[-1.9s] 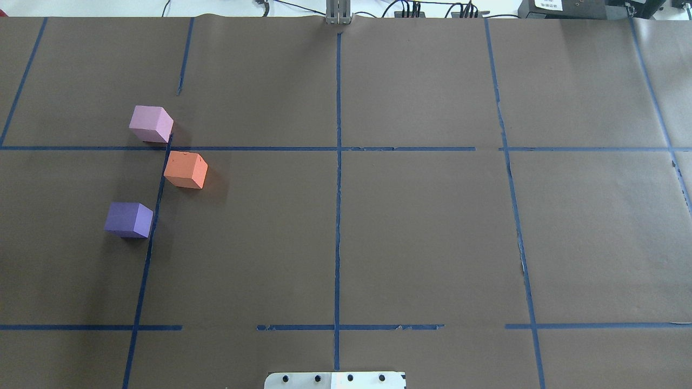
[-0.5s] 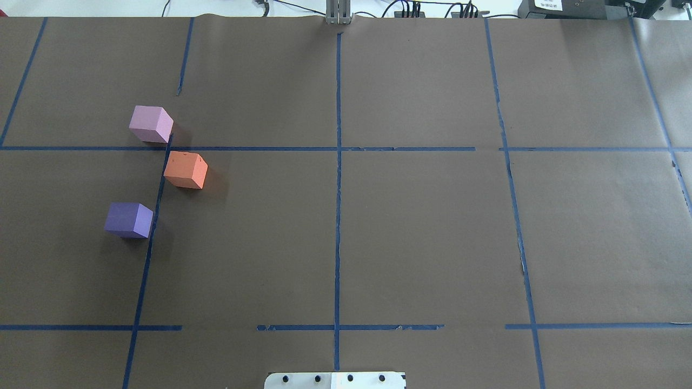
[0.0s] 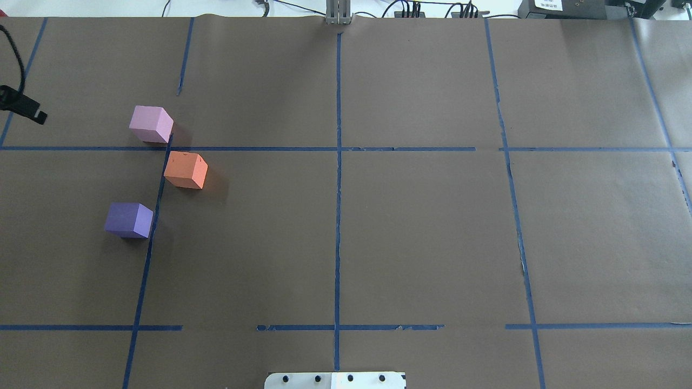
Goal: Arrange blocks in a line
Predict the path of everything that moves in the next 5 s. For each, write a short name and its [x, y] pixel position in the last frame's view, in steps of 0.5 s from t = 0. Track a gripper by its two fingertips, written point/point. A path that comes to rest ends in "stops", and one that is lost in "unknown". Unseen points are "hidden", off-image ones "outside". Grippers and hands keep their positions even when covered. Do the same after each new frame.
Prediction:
orange block: [185, 170] [185, 170] [185, 170] [185, 170] [185, 170] [185, 170] [187, 170] [173, 143] [145, 149] [117, 156] [117, 161]
robot's left gripper: outside/[40, 118] [105, 124]/[144, 133] [144, 142]/[182, 150] [156, 154]/[194, 158] [158, 160]/[196, 163] [166, 167]/[201, 171] [175, 168]/[199, 171] [161, 141]/[185, 143] [107, 143]/[132, 145] [98, 154]/[123, 156] [106, 158]/[130, 160]

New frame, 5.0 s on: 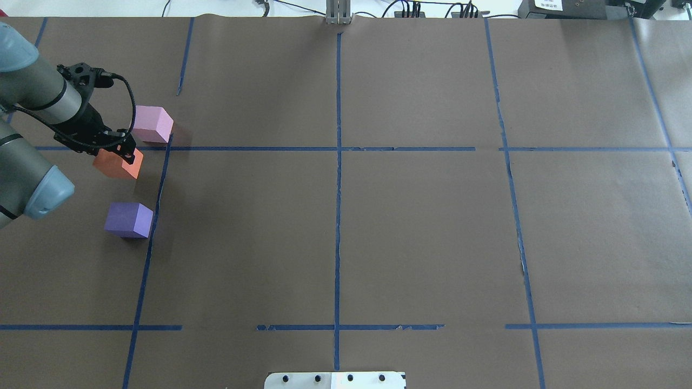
orange block: [118, 161] [131, 169] [134, 171] stops
robot's left gripper: [107, 158]/[130, 160] [121, 166]/[143, 169] [124, 169]/[145, 171] [125, 169]/[147, 172] [124, 169]/[151, 172] [119, 167]/[155, 171] [119, 163]/[156, 165] [105, 149]/[145, 151] [20, 110]/[65, 113] outside outside

